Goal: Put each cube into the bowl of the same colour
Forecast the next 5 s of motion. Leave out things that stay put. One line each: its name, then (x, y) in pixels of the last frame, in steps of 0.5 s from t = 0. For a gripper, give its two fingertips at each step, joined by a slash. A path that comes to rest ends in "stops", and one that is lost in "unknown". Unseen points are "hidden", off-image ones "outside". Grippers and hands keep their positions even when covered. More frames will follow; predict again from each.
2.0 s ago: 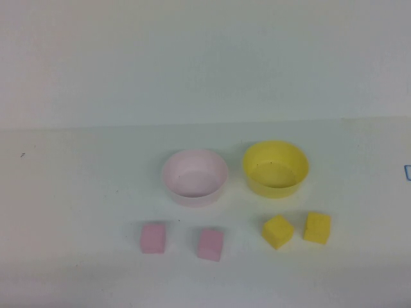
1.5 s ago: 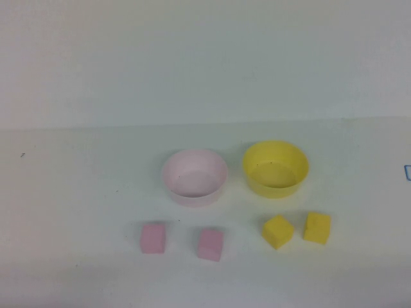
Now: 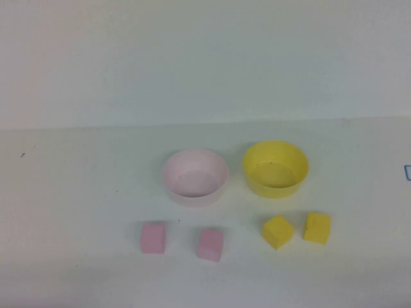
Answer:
robot's left gripper: outside outside outside outside outside outside outside (61, 178)/(61, 178) (136, 214)/(137, 214) (140, 219)/(172, 221) (149, 225)/(162, 227)

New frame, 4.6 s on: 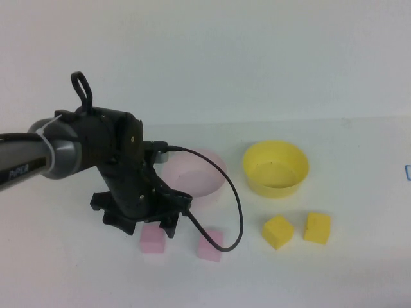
pink cube: (153, 238) (152, 239) (173, 151) hidden hidden hidden hidden hidden (207, 176) stops
pink cube: (211, 244) (211, 244) (211, 244) (211, 244) (211, 244) (211, 244) (210, 245) (210, 228) (218, 142) (193, 150) (186, 164)
robot's left gripper: (139, 223)/(171, 224) (150, 223)/(164, 224) (174, 137)/(187, 138) (180, 136)/(200, 139) (210, 185)/(210, 185) (205, 225)/(207, 226) (202, 208)/(233, 220) (207, 234)/(219, 239) (207, 133)/(215, 137) (187, 148)/(205, 152) (174, 144)/(198, 152)

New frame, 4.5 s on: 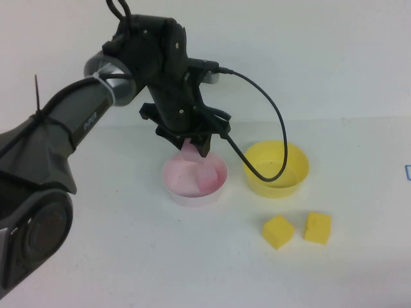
pink cube: (193, 150) (186, 164) (188, 176) (189, 185) stops
robot's left gripper: (187, 148)/(205, 152) (174, 144)/(198, 152) (193, 128)/(193, 128) (126, 42)/(126, 42) (58, 150)/(58, 150) (50, 226)/(51, 226) (27, 201)/(27, 201) outside outside outside outside

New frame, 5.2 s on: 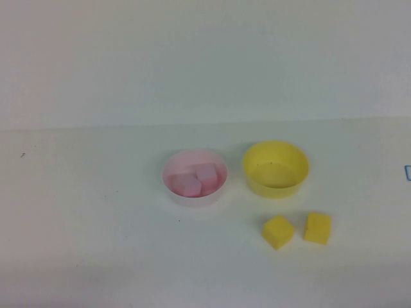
yellow cube: (317, 228) (317, 228) (317, 228) (317, 228) (317, 228) (317, 228) (317, 228) (317, 228) (317, 222) (316, 209) (297, 151)
robot's right gripper: outside outside outside outside outside outside outside (328, 189)/(344, 181) (307, 220)/(336, 215) (305, 222)/(323, 218) (282, 130)/(303, 125)

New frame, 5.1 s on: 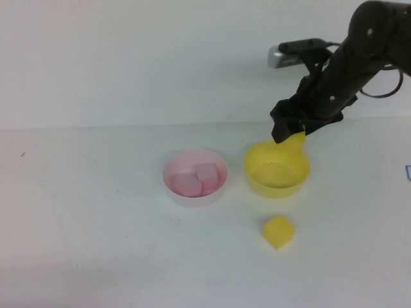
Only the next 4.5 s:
yellow cube: (292, 137) (274, 178) stops
yellow cube: (278, 232) (278, 232) (278, 232) (276, 218) (271, 184) (272, 164) (282, 166) stops
robot's right gripper: (278, 136)/(301, 130) (284, 146)/(285, 145) (296, 199)/(297, 199) (268, 226)/(288, 207) (269, 232)/(280, 223) (257, 139)/(271, 130) (267, 140)/(282, 131) (322, 61)/(323, 61) outside outside

